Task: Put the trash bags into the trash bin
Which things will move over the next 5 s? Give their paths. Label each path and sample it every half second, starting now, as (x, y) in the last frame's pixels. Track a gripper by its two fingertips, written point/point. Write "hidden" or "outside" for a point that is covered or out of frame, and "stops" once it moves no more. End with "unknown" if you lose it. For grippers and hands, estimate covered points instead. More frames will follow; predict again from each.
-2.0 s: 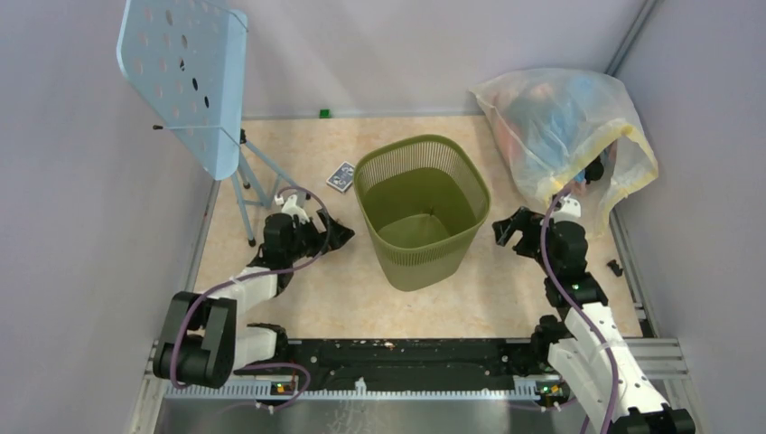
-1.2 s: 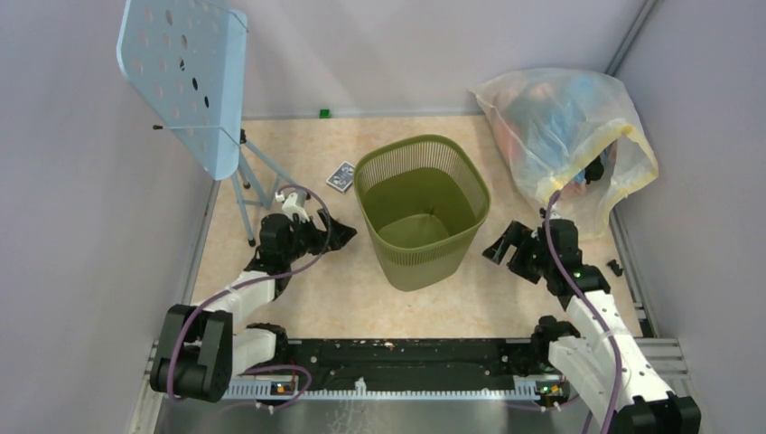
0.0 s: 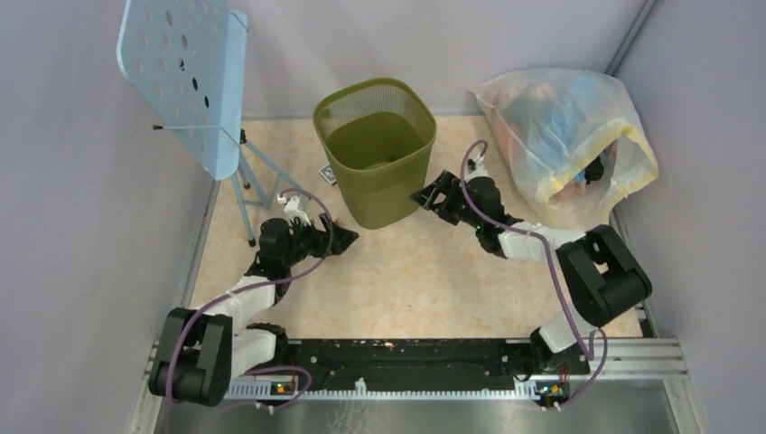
blue plastic trash bag: (563, 122) (563, 122) (563, 122) (563, 122) (563, 122) (563, 122) (583, 139) (598, 189) (472, 237) (417, 280) (420, 287)
robot's left gripper: (337, 235)/(357, 233) (361, 243)/(382, 248) (363, 242)/(383, 248) (363, 241)/(384, 248) (362, 240)/(384, 247) (361, 242)/(383, 247) (360, 242)/(382, 248) (358, 239)/(381, 245) (356, 238)/(379, 246) (354, 241)/(376, 249) (367, 255)/(383, 259)
robot's right gripper: (412, 195)/(430, 205) (498, 180)/(515, 189) (580, 184)/(586, 194) (581, 189)/(581, 208) (587, 168)/(579, 193) (585, 154)/(585, 155) (623, 150)/(623, 150) (595, 129)/(595, 129) (419, 201)/(419, 201) (429, 253)/(429, 253) (429, 250)/(429, 250)

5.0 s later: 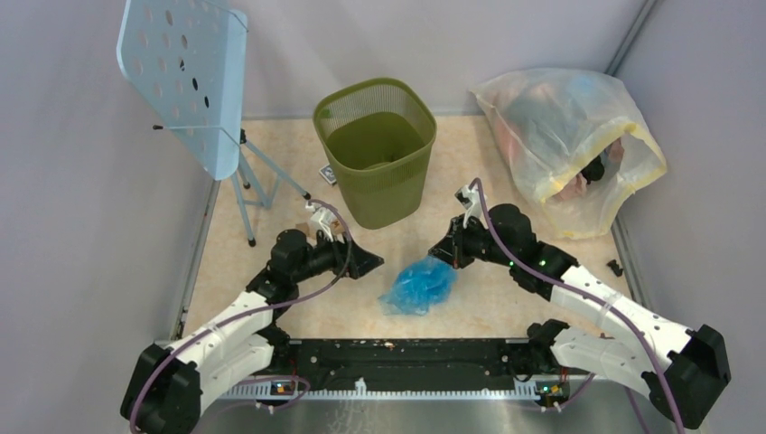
blue plastic trash bag: (420, 287) (421, 288) (420, 291) (420, 292) (414, 282) (407, 270) (407, 268) (410, 273) (414, 268) (407, 268) (396, 270)
robot's left gripper: (366, 254)/(383, 259) (385, 276)/(400, 285) (401, 255)/(417, 265) (417, 260)/(420, 266) (416, 263)/(419, 269) (399, 241)/(399, 241) (397, 245)/(397, 245) (395, 241)/(395, 241) (372, 227)/(372, 227) (365, 241)/(365, 241) (348, 247)/(348, 247)
robot's right gripper: (429, 250)/(429, 250) (429, 250)/(429, 250) (424, 252)/(424, 252) (421, 252)/(421, 252) (419, 248)/(419, 248) (417, 252)/(436, 236) (415, 257)/(431, 250) (420, 249)/(433, 246) (451, 235)/(466, 234) (431, 253)/(453, 247) (436, 267)/(457, 263)

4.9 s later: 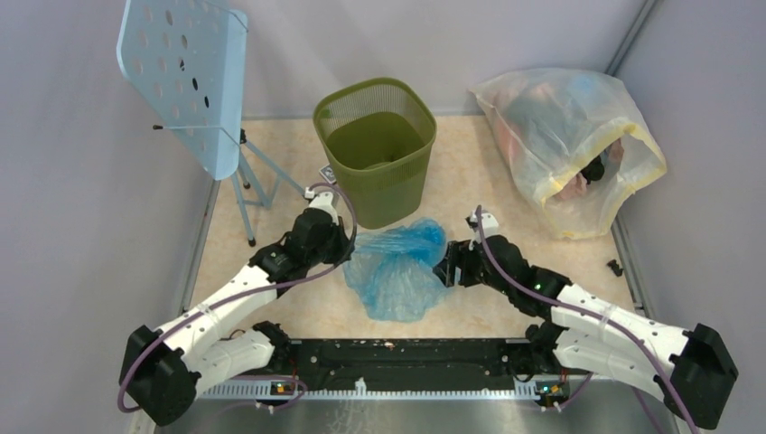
blue plastic trash bag: (397, 270) (390, 270) (385, 265) (388, 230) (396, 259) (390, 194) (398, 251) (418, 242) (424, 246) (422, 260) (413, 268)
robot's left gripper: (352, 246)/(352, 246) (341, 248)/(341, 248) (341, 248)/(341, 248) (327, 192)/(327, 192) (352, 235)/(352, 235) (327, 134)/(327, 134) (364, 279)/(364, 279) (346, 179)/(346, 179) (367, 236)/(367, 236) (358, 201)/(358, 201) (357, 201)/(357, 201)
robot's right gripper: (435, 267)/(456, 263) (436, 271)/(449, 267) (426, 263)/(426, 263) (451, 201)/(451, 201) (448, 242)/(448, 242) (481, 147)/(481, 147) (467, 262)/(467, 262) (482, 179)/(482, 179) (485, 219)/(485, 219) (493, 198)/(493, 198) (465, 224)/(473, 221)

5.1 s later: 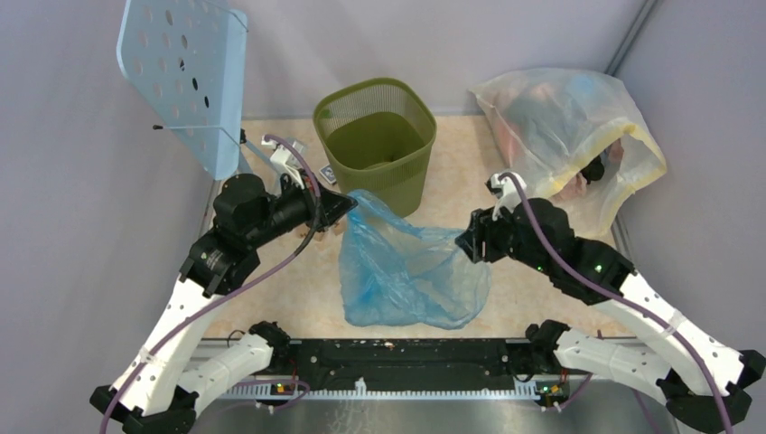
blue plastic trash bag: (409, 269) (371, 263) (365, 261) (376, 237) (390, 192) (402, 127) (395, 77) (378, 76) (382, 93) (385, 107) (383, 128)
robot's left gripper: (356, 200)/(356, 200) (354, 197)/(354, 197) (351, 197)/(351, 197) (338, 189)/(338, 189) (323, 137)/(323, 137) (323, 64)/(323, 64) (304, 10)/(304, 10) (312, 13)/(312, 13) (320, 48)/(320, 48) (312, 76)/(312, 76) (321, 105)/(321, 105)
robot's right gripper: (456, 238)/(473, 231) (439, 269)/(462, 258) (419, 276)/(434, 264) (421, 235)/(421, 235) (455, 118)/(455, 118) (449, 42)/(449, 42) outside (416, 10)/(416, 10) (424, 35)/(424, 35) (420, 57)/(420, 57) (435, 67)/(435, 67)

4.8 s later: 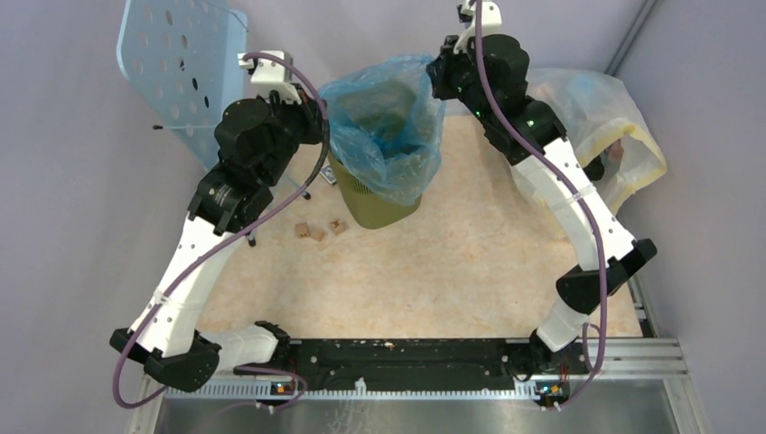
green mesh trash bin: (376, 151) (376, 151) (376, 151) (376, 151) (376, 151) (376, 151) (375, 152) (381, 160) (394, 174) (399, 181) (399, 181)
blue plastic trash bag: (383, 123) (384, 134) (384, 128) (385, 141) (385, 159) (381, 151) (378, 147) (384, 157) (395, 177) (399, 188) (397, 190)
robot's left gripper: (324, 101)/(324, 101) (317, 112)/(317, 112) (315, 112)/(315, 112) (308, 127)/(308, 127) (303, 176)/(303, 176) (295, 168)/(295, 168) (303, 154)/(303, 154) (329, 157)/(329, 157) (340, 171)/(340, 171) (336, 174)/(336, 174) (332, 176)/(332, 176)
robot's right gripper: (428, 66)/(428, 66) (432, 79)/(447, 78) (423, 117)/(447, 112) (436, 146)/(437, 146) (445, 142)/(448, 141) (447, 116)/(450, 116) (429, 118)/(434, 117) (428, 139)/(432, 138) (453, 177)/(459, 176) (466, 184)/(489, 180) (461, 153)/(484, 129)

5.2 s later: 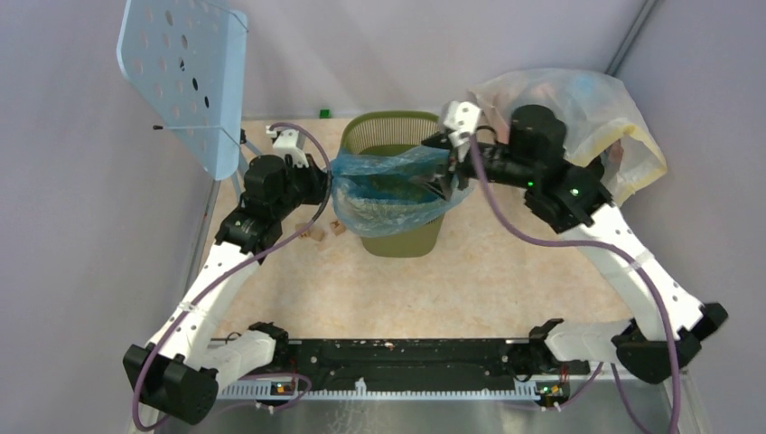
green mesh trash bin: (399, 181) (399, 181) (399, 181) (399, 181) (399, 178) (400, 177) (401, 181) (402, 192) stops
blue plastic trash bag: (396, 191) (396, 192) (399, 175) (396, 160) (398, 155) (399, 157) (401, 159) (400, 169) (401, 180) stops
robot's left gripper: (333, 177)/(333, 177) (331, 178)/(331, 178) (331, 167)/(331, 167) (328, 148)/(328, 148) (337, 135)/(337, 135) (341, 134)/(341, 134) (350, 133)/(350, 133) (355, 149)/(355, 149) (349, 165)/(349, 165) (353, 177)/(353, 177) (353, 177)/(353, 177)
robot's right gripper: (411, 174)/(423, 142) (406, 152)/(406, 152) (407, 111)/(407, 111) (406, 99)/(406, 99) (415, 94)/(415, 94) (423, 105)/(423, 105) (419, 108)/(419, 108) (422, 121)/(422, 121) (428, 131)/(428, 131) (437, 126)/(439, 126) (454, 116)/(465, 114)

